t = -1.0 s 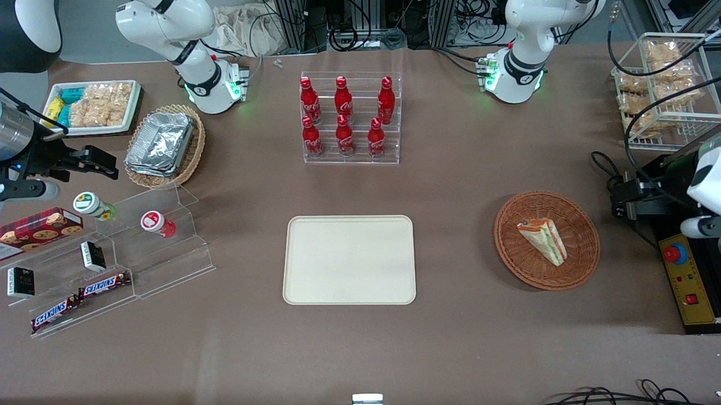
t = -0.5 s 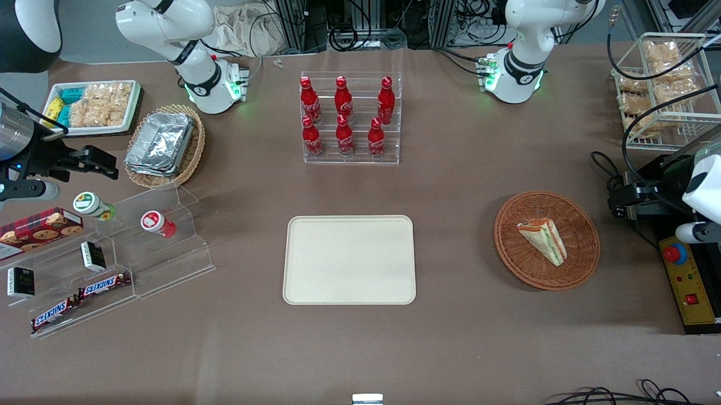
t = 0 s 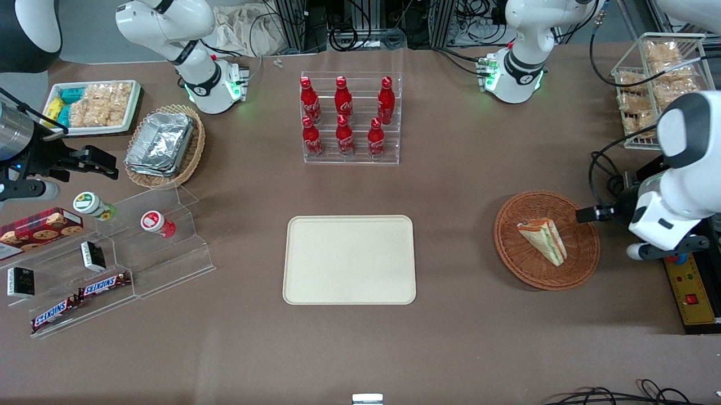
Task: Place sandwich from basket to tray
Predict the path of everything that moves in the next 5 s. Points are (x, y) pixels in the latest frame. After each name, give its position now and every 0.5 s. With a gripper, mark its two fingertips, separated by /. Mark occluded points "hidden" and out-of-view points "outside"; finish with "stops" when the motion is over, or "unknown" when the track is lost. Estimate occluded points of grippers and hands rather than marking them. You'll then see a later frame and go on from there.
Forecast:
wrapped triangular sandwich: (544, 240) (544, 240) (544, 240) (546, 235) (553, 222) (557, 210) (465, 226) hidden hidden hidden (399, 255)
gripper: (580, 224)/(616, 217) (558, 237)/(585, 221) (550, 242)/(571, 225) (542, 244)/(558, 230) (548, 224)/(553, 220) (556, 202)/(561, 199) (462, 213)/(468, 213) (407, 231)/(413, 231) (400, 251)/(405, 251) (396, 249)/(416, 249) (450, 230)/(489, 224)

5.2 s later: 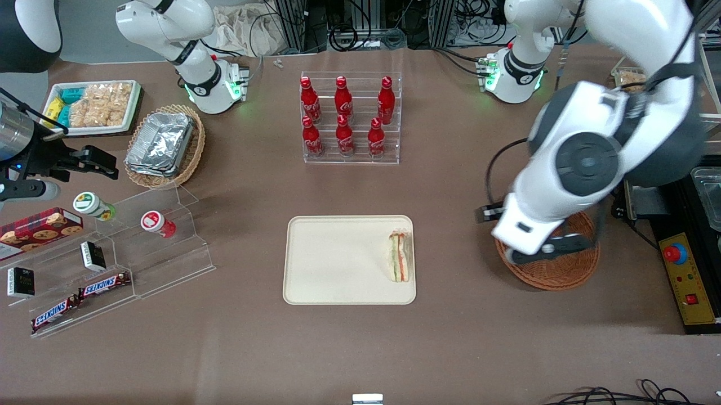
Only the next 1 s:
gripper: (492, 223)/(534, 213) (549, 212)/(595, 206) (600, 196)/(647, 195)

